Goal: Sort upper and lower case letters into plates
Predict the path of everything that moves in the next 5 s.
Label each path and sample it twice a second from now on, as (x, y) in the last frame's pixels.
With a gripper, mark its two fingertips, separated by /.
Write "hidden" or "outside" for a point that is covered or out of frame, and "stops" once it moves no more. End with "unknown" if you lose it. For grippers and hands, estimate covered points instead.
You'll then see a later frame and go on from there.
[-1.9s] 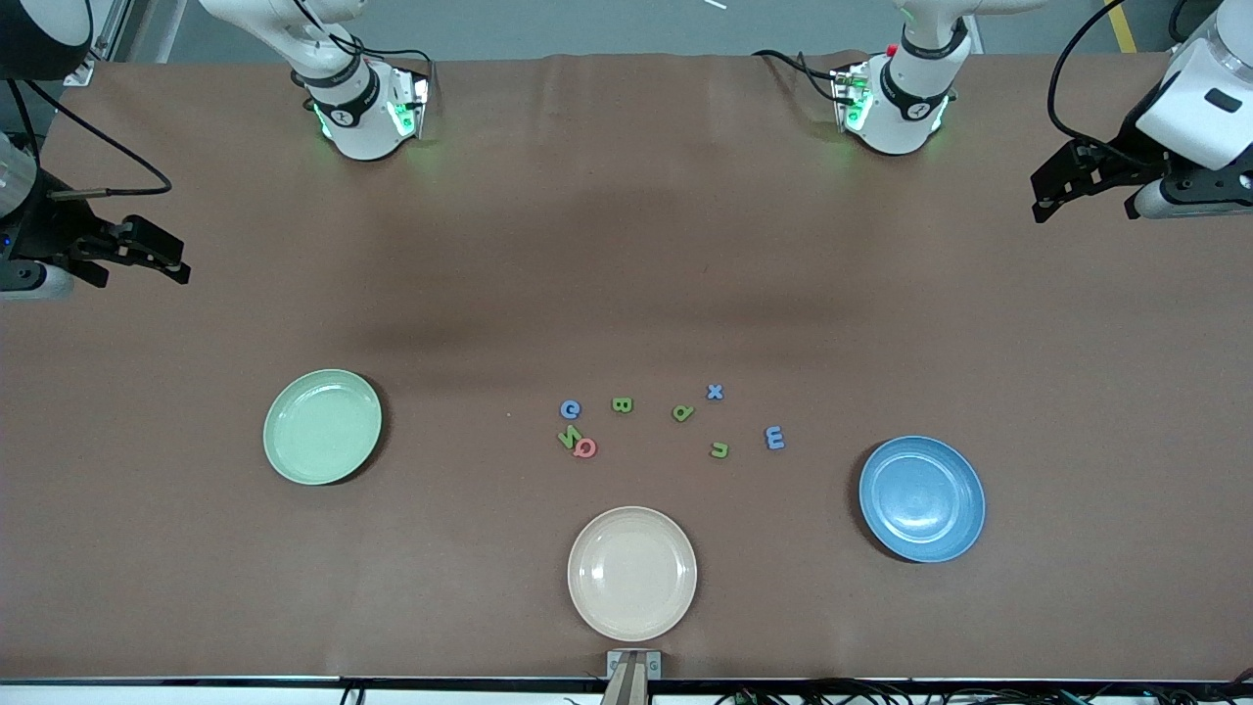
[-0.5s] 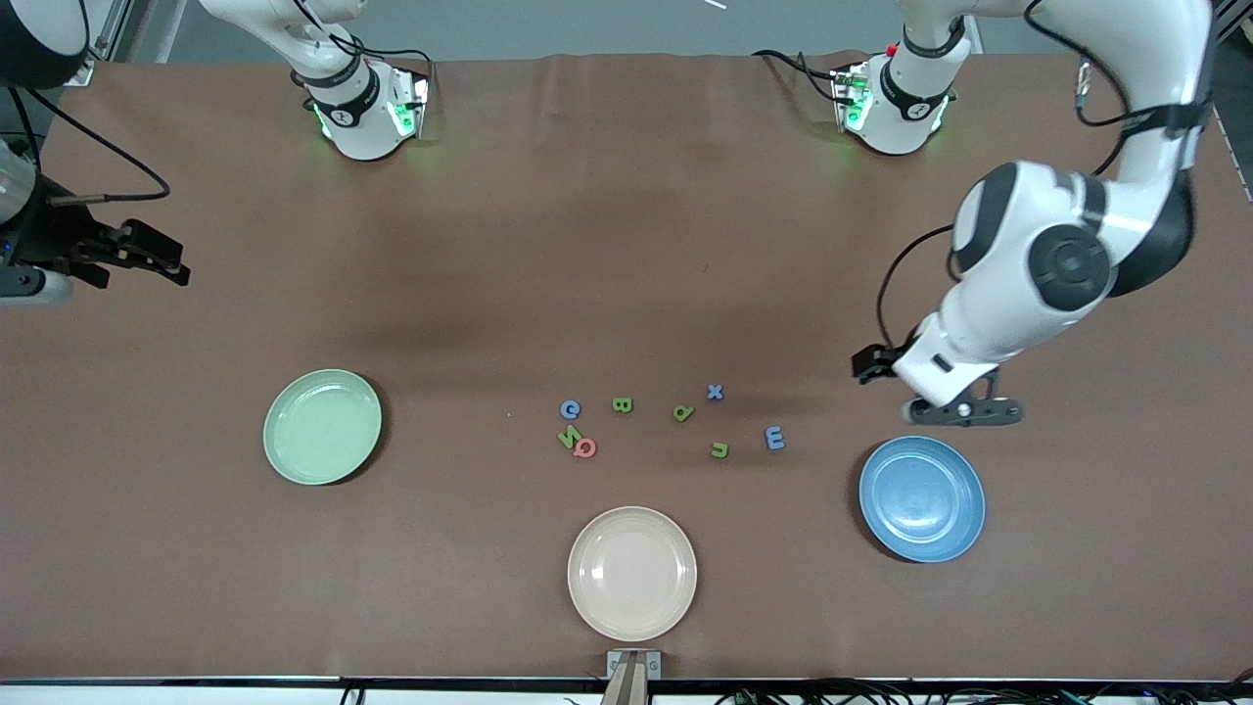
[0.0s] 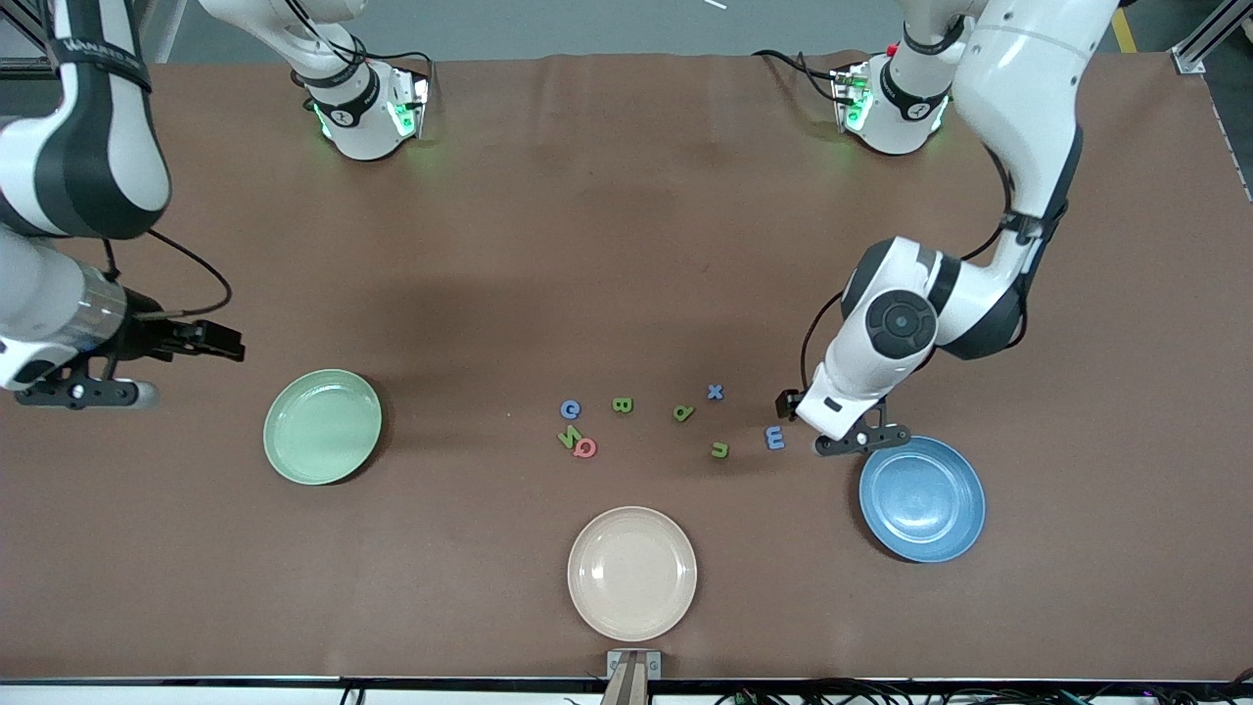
blue letter G: (570, 409) (570, 409) (570, 409) (570, 409) (570, 409) hidden hidden hidden hidden hidden (347, 400)
blue letter m: (775, 437) (775, 437) hidden hidden hidden hidden hidden hidden (928, 470) stops
robot's left gripper: (792, 416)/(842, 408) (769, 434)/(809, 429) (761, 435)/(792, 431) (768, 440)/(784, 438) (831, 466)/(847, 464) (933, 464)/(950, 464) (930, 457)/(949, 457) (913, 460)/(950, 458) (824, 452)/(867, 442) (777, 451)/(811, 427) (736, 460)/(755, 425)
robot's right gripper: (180, 354)/(245, 355) (374, 376)/(431, 386) (520, 374)/(569, 379) (548, 388)/(589, 392) (554, 403)/(591, 407) (558, 407)/(582, 408) (555, 411)/(573, 413) (453, 437)/(473, 437) (342, 408)/(360, 407) (326, 397)/(354, 395) (390, 402)/(441, 407)

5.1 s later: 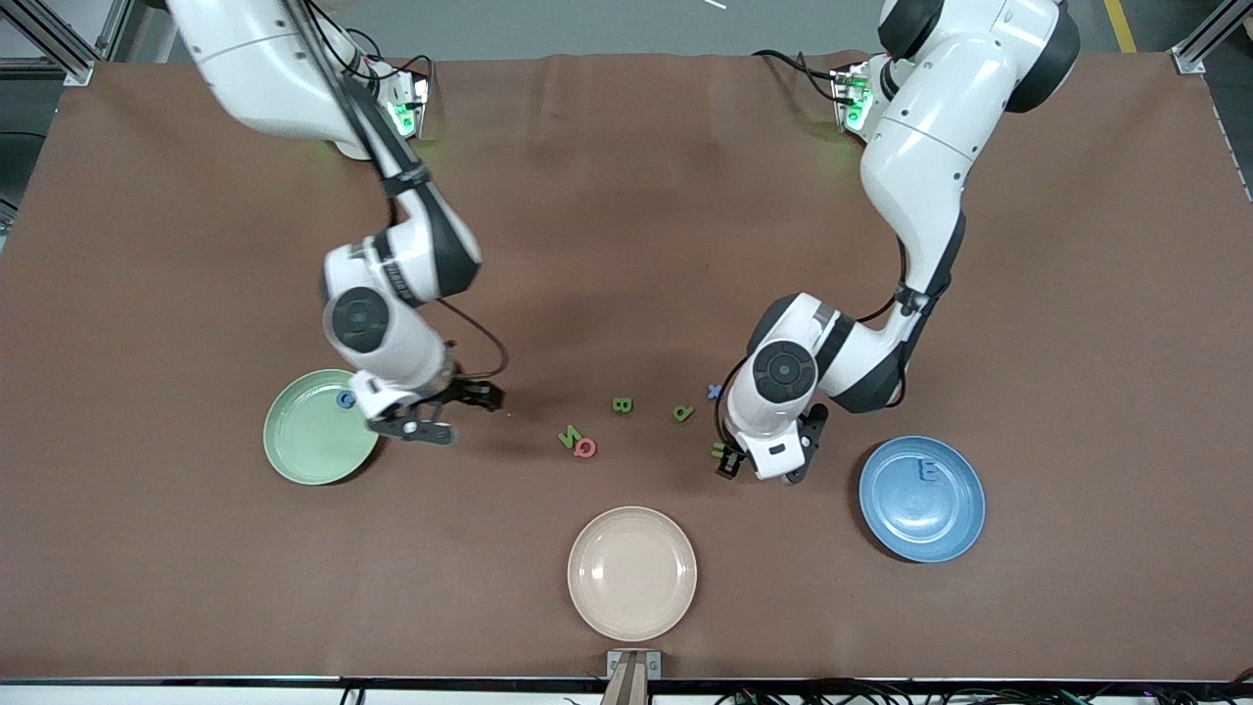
green letter B: (623, 405) (623, 405) hidden (623, 405) hidden hidden hidden hidden hidden (356, 425) (356, 425)
green letter u: (718, 450) hidden hidden hidden hidden hidden hidden hidden (889, 470) stops
robot's left gripper: (728, 462)/(744, 426) (718, 462)/(728, 428) (715, 456)/(721, 438) (750, 470)/(756, 458) (835, 489)/(843, 477) (894, 478)/(905, 469) (895, 473)/(917, 455) (845, 469)/(887, 436) (774, 433)/(816, 407) (721, 405)/(759, 390) (709, 395)/(741, 387)
robot's right gripper: (438, 396)/(489, 405) (533, 403)/(582, 412) (573, 398)/(620, 414) (594, 394)/(638, 409) (607, 404)/(625, 410) (533, 435)/(552, 439) (384, 435)/(404, 435) (333, 426)/(353, 424) (337, 424)/(375, 421) (484, 410)/(534, 421) (517, 432)/(567, 443)

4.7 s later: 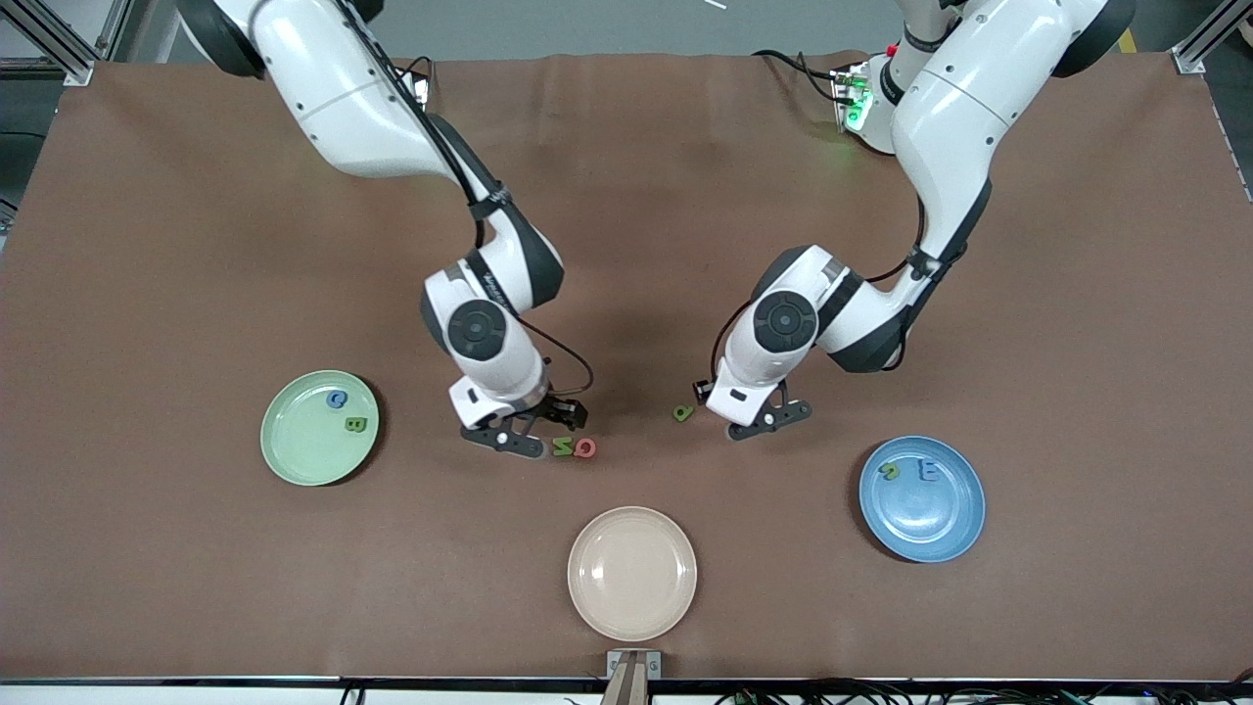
green letter N: (562, 446) (562, 446) (562, 446) (562, 446) (562, 446) hidden hidden hidden (425, 465) (363, 443) (313, 425)
robot's left gripper: (712, 397)/(747, 385) (709, 394)/(740, 388) (703, 391)/(731, 386) (709, 390)/(723, 387) (728, 410)/(742, 408) (831, 455)/(846, 454) (913, 461)/(928, 462) (910, 454)/(930, 455) (888, 456)/(934, 458) (811, 439)/(864, 434) (711, 412)/(760, 395)
robot's right gripper: (521, 412)/(570, 423) (514, 436)/(563, 446) (522, 430)/(572, 440) (524, 426)/(573, 436) (525, 428)/(571, 437) (530, 437)/(573, 442) (549, 442)/(570, 444) (521, 457)/(540, 457) (358, 462)/(378, 458) (303, 429)/(321, 424) (295, 424)/(326, 415)

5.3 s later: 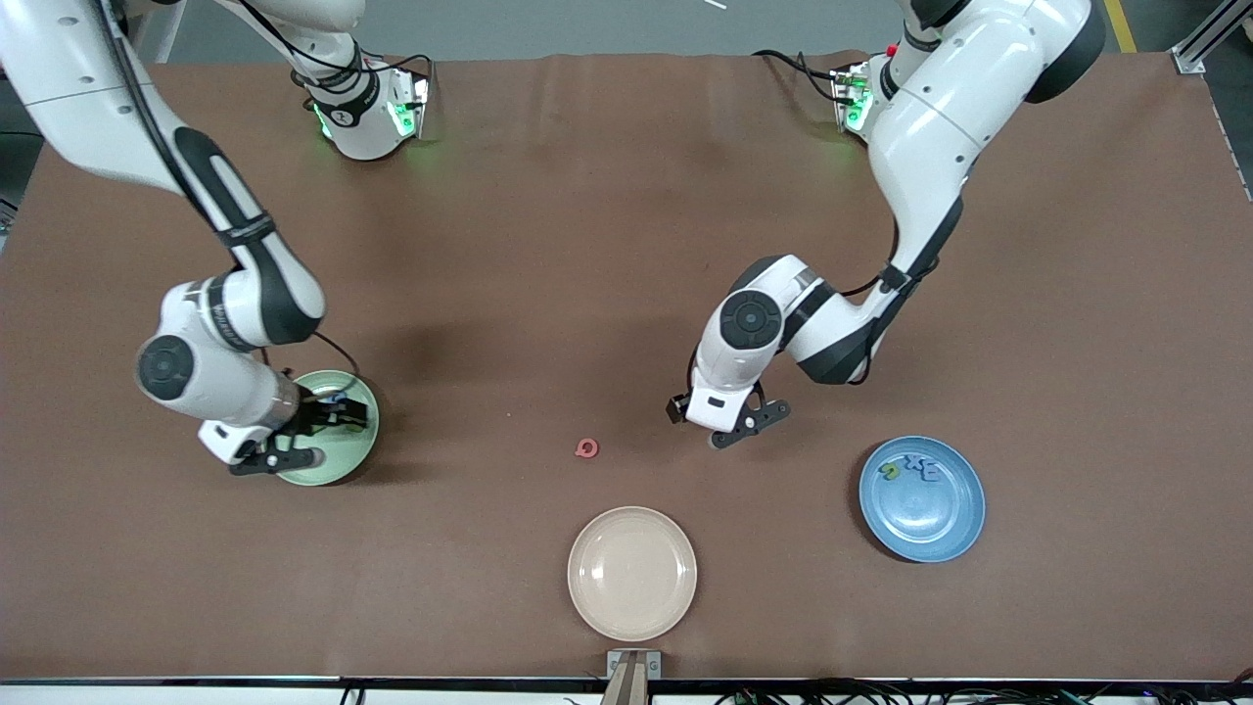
red letter Q: (587, 448) (587, 448) hidden hidden (587, 448) hidden hidden hidden (321, 445) stops
robot's left gripper: (687, 414)/(729, 393) (674, 425)/(705, 403) (672, 419)/(698, 400) (679, 414)/(694, 403) (712, 442)/(728, 430) (805, 465)/(824, 454) (893, 480)/(912, 470) (913, 488)/(932, 479) (909, 495)/(927, 486) (896, 502)/(939, 481) (906, 497)/(957, 475)
robot's right gripper: (313, 429)/(363, 422) (456, 417)/(507, 429) (545, 423)/(590, 448) (552, 433)/(592, 460) (569, 434)/(599, 454) (564, 447)/(580, 457) (422, 465)/(443, 470) (321, 446)/(341, 447) (314, 439)/(334, 440) (293, 435)/(339, 438) (221, 385)/(283, 388)

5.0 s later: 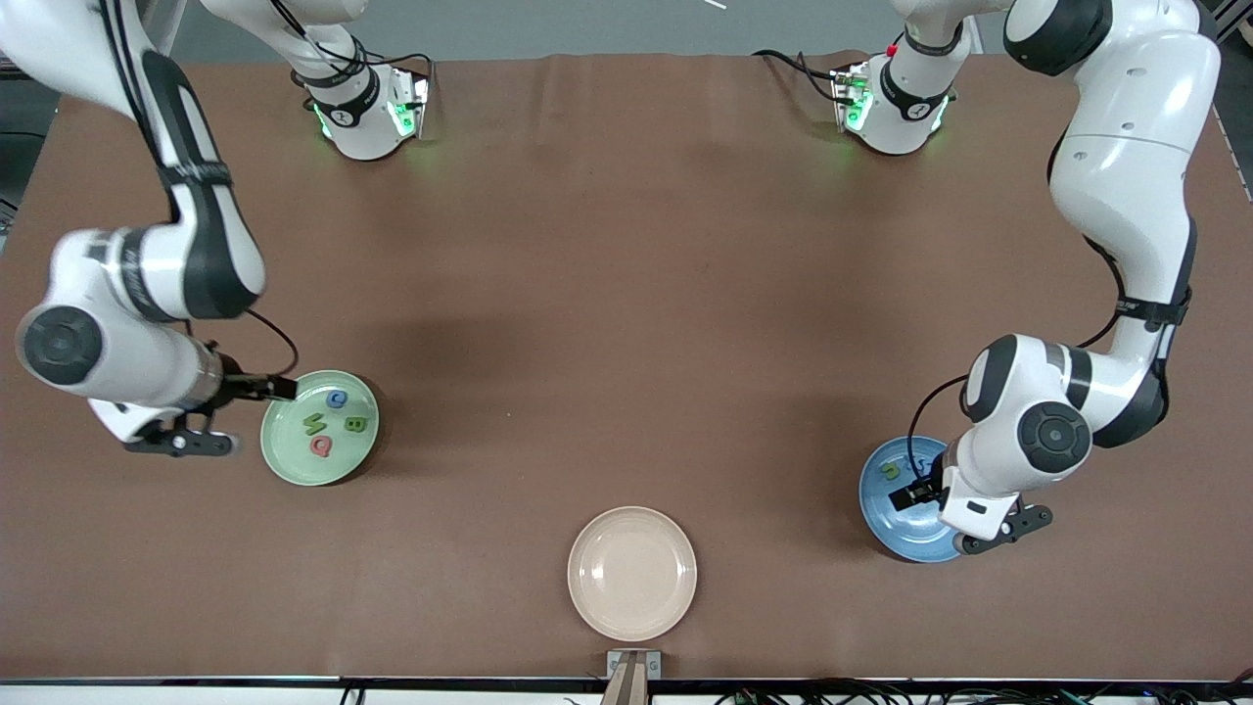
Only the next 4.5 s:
robot's left gripper: (905, 497)/(955, 476) (957, 476)/(1019, 458) (998, 436)/(1072, 419) (1007, 382)/(1084, 362) (1034, 325)/(1116, 313) (1030, 275)/(1112, 265) (1024, 241)/(1105, 230) (1024, 231)/(1107, 223) (1024, 226)/(1109, 221) (1032, 225)/(1118, 220)
robot's right gripper: (224, 388)/(286, 391) (130, 352)/(204, 360) (143, 347)/(216, 354) (131, 345)/(202, 349) (114, 311)/(188, 314) (106, 284)/(180, 287) (91, 272)/(167, 276) stops

